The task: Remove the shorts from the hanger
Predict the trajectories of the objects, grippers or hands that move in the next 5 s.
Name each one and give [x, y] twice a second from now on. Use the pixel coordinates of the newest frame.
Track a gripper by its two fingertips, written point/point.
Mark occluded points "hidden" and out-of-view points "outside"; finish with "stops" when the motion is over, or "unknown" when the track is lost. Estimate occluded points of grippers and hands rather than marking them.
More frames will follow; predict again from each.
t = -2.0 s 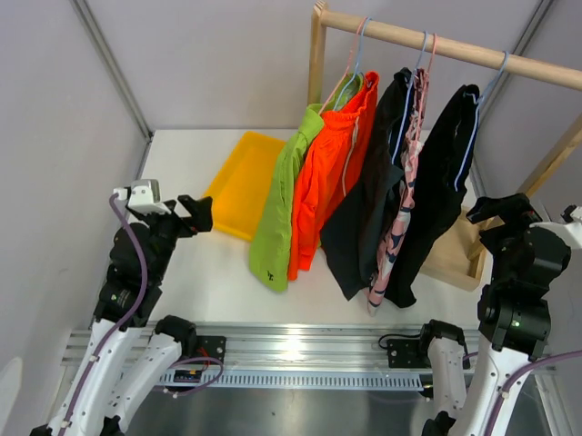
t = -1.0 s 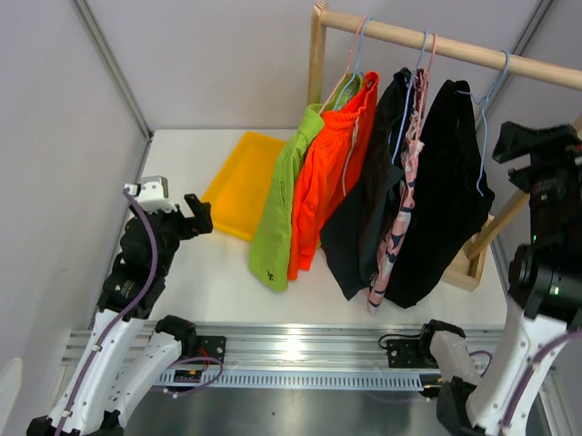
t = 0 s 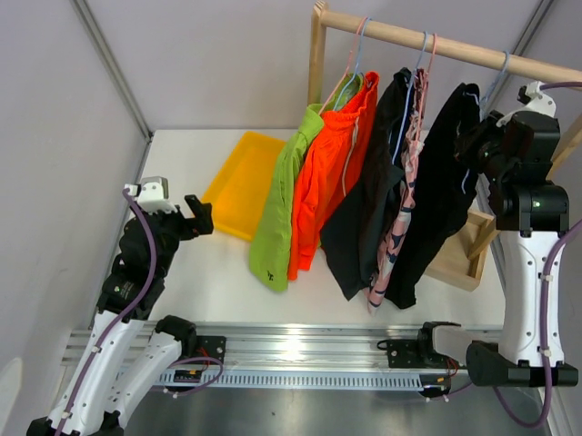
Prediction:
black shorts: [435, 195] [438, 200] [434, 203] [432, 207] [431, 211] [430, 214] [421, 232] [417, 238] [407, 270] [374, 299] [303, 291]
blue wire hanger: [476, 123] [487, 125] [479, 125] [477, 130] [478, 138] [476, 142] [467, 173] [468, 189] [488, 142] [515, 125] [520, 131]
robot's left gripper: [175, 208]/[209, 204] [195, 203]/[228, 205] [319, 207]/[336, 251] [415, 248]/[437, 286] [436, 230]/[462, 262] [444, 262]/[444, 262] [425, 307]/[425, 307] [425, 228]/[425, 228] [400, 321]/[400, 321] [362, 335]/[362, 335] [285, 249]/[285, 249]
robot's right gripper: [460, 140]/[463, 141] [472, 142]/[472, 142] [466, 139]/[466, 139] [459, 145]/[459, 145] [460, 154]/[460, 154] [460, 152]/[460, 152] [456, 171]/[456, 171] [455, 188]/[455, 188] [462, 137]/[462, 137] [495, 129]/[495, 129] [471, 144]/[504, 170]

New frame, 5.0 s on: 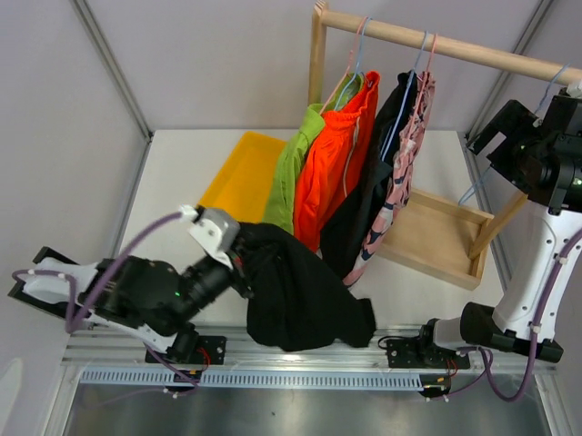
black shorts: [300, 291] [212, 236] [175, 197] [228, 140] [222, 139] [236, 170] [240, 179] stops
pink patterned shorts: [394, 186] [392, 193] [392, 193] [392, 193] [392, 193] [392, 193] [392, 193] [394, 193] [401, 194] [412, 184] [418, 202]
dark grey shorts: [367, 195] [367, 195] [367, 195] [367, 195] [367, 195] [367, 195] [367, 195] [368, 195] [369, 195] [372, 193] [378, 191]
pink wire hanger: [418, 107] [418, 107] [418, 107] [418, 107] [418, 107] [418, 107] [418, 107] [419, 107] [423, 106] [447, 98] [458, 125]
robot's left gripper: [279, 243]/[279, 243] [146, 145]/[146, 145] [200, 113]/[200, 113] [181, 32]/[181, 32] [244, 92]/[244, 92] [242, 112]/[272, 115] [215, 142]/[248, 143] [198, 179]/[232, 182] [201, 189]/[235, 193] [281, 199]/[308, 227] [398, 205]/[424, 240]
robot's right gripper: [472, 144]/[505, 170] [501, 173]/[539, 203] [470, 175]/[509, 196] [457, 183]/[497, 199] [453, 194]/[493, 209] [438, 179]/[474, 188] [417, 121]/[445, 130] [413, 115]/[431, 122] [408, 122]/[408, 122] [437, 115]/[437, 115] [438, 144]/[439, 144]

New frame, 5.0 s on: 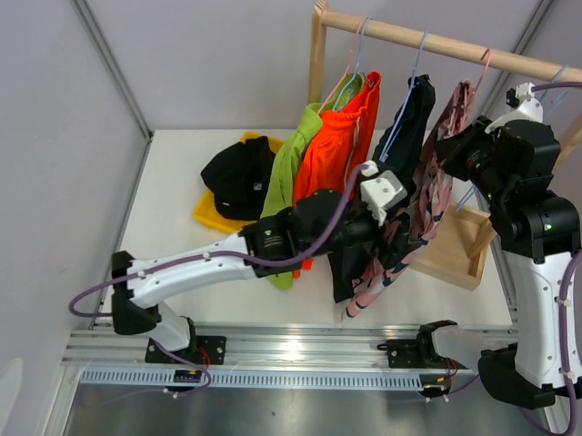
pink patterned shorts: [418, 202] [417, 202] [420, 196] [428, 189] [422, 200] [406, 218] [406, 247] [362, 259] [288, 206] [238, 174] [188, 168]
dark grey shorts: [378, 191] [378, 191] [378, 190] [378, 187] [378, 187] [377, 188] [378, 185] [382, 177] [369, 162] [366, 168] [359, 176]
blue wire hanger: [523, 132] [520, 130] [521, 132] [518, 137] [513, 145] [522, 140] [517, 138] [520, 138] [518, 143] [523, 132] [525, 132]
pink wire hanger: [458, 125] [453, 123] [457, 119] [459, 127] [472, 132] [480, 154] [477, 118] [478, 127] stops
blue wire hanger: [404, 100] [404, 100] [404, 100] [404, 100] [404, 100] [404, 100] [404, 100] [404, 100] [389, 98] stops
orange shorts: [329, 168] [329, 168] [329, 168] [329, 168] [329, 168] [329, 168] [329, 168] [329, 168] [317, 164] [308, 168] [305, 171]
lime green shorts: [293, 186] [293, 186] [293, 186] [293, 186] [293, 186] [293, 186] [293, 186] [293, 186] [287, 171] [280, 165] [280, 165]
robot's left gripper: [394, 206]/[420, 240] [418, 208]/[444, 243] [431, 231]/[431, 231] [408, 286]/[408, 286] [413, 257]/[413, 257] [408, 196]/[408, 196] [376, 280]/[376, 280] [316, 227]/[316, 227] [235, 123]/[235, 123] [159, 60]/[159, 60] [85, 55]/[85, 55]
robot's right gripper: [439, 144]/[440, 144] [436, 140]/[436, 141] [442, 136]/[443, 136] [451, 137]/[452, 137] [459, 139]/[459, 139] [461, 154]/[461, 154] [461, 126]/[461, 127] [462, 138]/[466, 140] [451, 138]/[483, 160] [449, 168]/[481, 190] [438, 174]/[469, 194]

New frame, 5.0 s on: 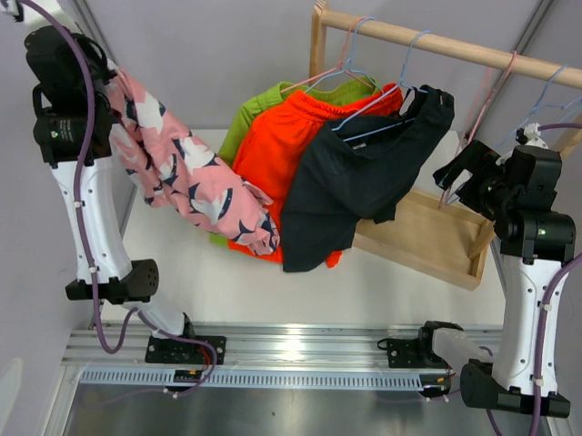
pink patterned shorts: [186, 168] [124, 192] [58, 242] [197, 107] [228, 107] [230, 140] [232, 173] [236, 178] stops
blue wire hanger: [526, 132] [522, 130] [522, 130] [524, 129] [521, 129] [516, 124] [510, 119] [506, 115] [519, 125] [531, 135] [536, 136]
pink wire hanger: [475, 127] [474, 127] [474, 125] [473, 127] [475, 128] [463, 123] [452, 117] [456, 110] [464, 118] [472, 126] [477, 129]
orange shorts: [305, 171] [305, 171] [305, 171] [305, 171] [305, 171] [309, 171] [313, 171] [323, 171] stops
lime green shorts: [280, 165] [280, 165] [280, 165] [280, 165] [280, 166] [282, 170] [284, 174] [291, 179] stops
robot's left gripper: [85, 55]/[85, 55] outside [9, 46]/[9, 46] [165, 29]/[165, 29] [187, 65]/[187, 65] [215, 128]/[247, 125] [198, 142]/[236, 137] [194, 184]/[230, 182] [204, 193]/[238, 193] [202, 200]/[236, 201] [205, 209]/[238, 213]
robot's right gripper: [438, 174]/[469, 194] [434, 175]/[465, 194] [432, 180]/[463, 199] [431, 187]/[462, 205] [433, 189]/[465, 208] [433, 189]/[465, 208] [384, 126]/[412, 134] [367, 114]/[399, 125] [421, 168]/[457, 181] [399, 144]/[429, 152] [360, 100]/[389, 112]

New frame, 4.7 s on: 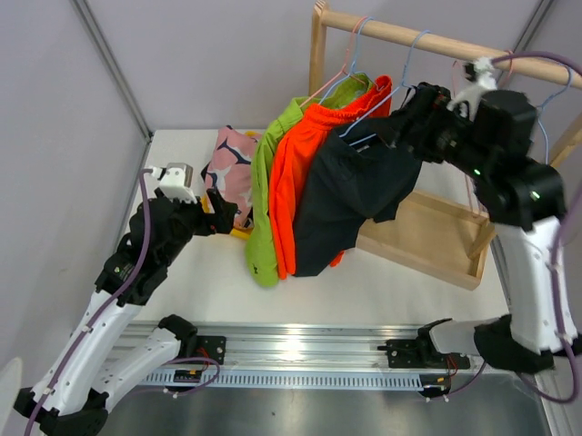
dark grey shorts: [362, 179] [372, 176] [382, 172] [392, 171] [398, 171] [399, 170] [396, 179] [384, 198] [380, 205] [355, 229] [325, 244]
blue wire hanger: [540, 138] [534, 136] [528, 133] [525, 133] [522, 136] [520, 136] [522, 138] [521, 137] [521, 140] [518, 146] [524, 146]
pink wire hanger: [478, 130] [476, 128] [474, 126] [471, 130] [467, 135] [466, 133] [471, 137] [472, 138] [475, 139] [477, 139] [480, 131]
blue wire hanger: [393, 101] [395, 98] [397, 94] [402, 97] [408, 104] [409, 112] [406, 123] [397, 146] [397, 151] [406, 148] [421, 113]
robot's left gripper: [202, 203]/[235, 205] [207, 211]/[239, 215] [210, 213]/[242, 218] [258, 207]/[282, 230] [340, 210]/[359, 242] [359, 201]/[368, 215] [361, 244]/[361, 244] [348, 273]/[348, 273] [362, 215]/[362, 215] [330, 219]/[330, 219] [278, 232]/[278, 232]
robot's right gripper: [376, 126]/[407, 136] [361, 92]/[388, 103] [362, 101]/[368, 103] [383, 110]/[384, 110] [379, 119]/[379, 119] [384, 126]/[385, 127] [381, 132]/[381, 132] [377, 140]/[377, 141] [377, 156]/[377, 156] [382, 125]/[382, 126] [407, 101]/[407, 102]

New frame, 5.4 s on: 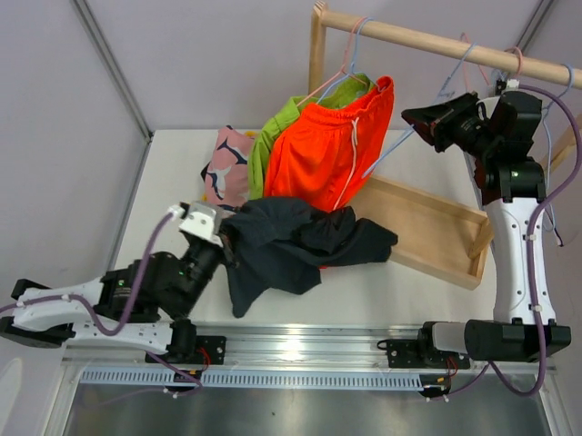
dark grey shorts: [300, 245] [170, 225] [162, 197] [210, 171] [175, 119] [221, 131] [223, 178] stops
blue wire hanger: [541, 144] [519, 144] [531, 145] [525, 144] [522, 144] [531, 137] [526, 141] stops
pink wire hanger: [491, 114] [491, 141] [491, 139] [492, 144] [495, 142] [491, 137] [493, 138] stops
blue wire hanger: [426, 111] [443, 122] [436, 123] [446, 123] [441, 122] [441, 119] [441, 122] [440, 118] [455, 118] stops
robot's left gripper: [240, 215]/[240, 215] [132, 150]/[132, 150] [167, 129]/[167, 129] [128, 70]/[128, 70] [171, 35]/[171, 35] [221, 57]/[221, 57] [228, 154]/[258, 155] [190, 131]/[228, 129] [186, 198]/[221, 200] stops
robot's right gripper: [405, 113]/[405, 114] [406, 125]/[419, 152] [408, 158]/[432, 179] [410, 176]/[436, 194] [409, 187]/[436, 204] [404, 198]/[431, 214] [397, 179]/[419, 189] [343, 105]/[367, 113] [320, 77]/[341, 86] [320, 82]/[328, 85] [324, 84]/[331, 87]

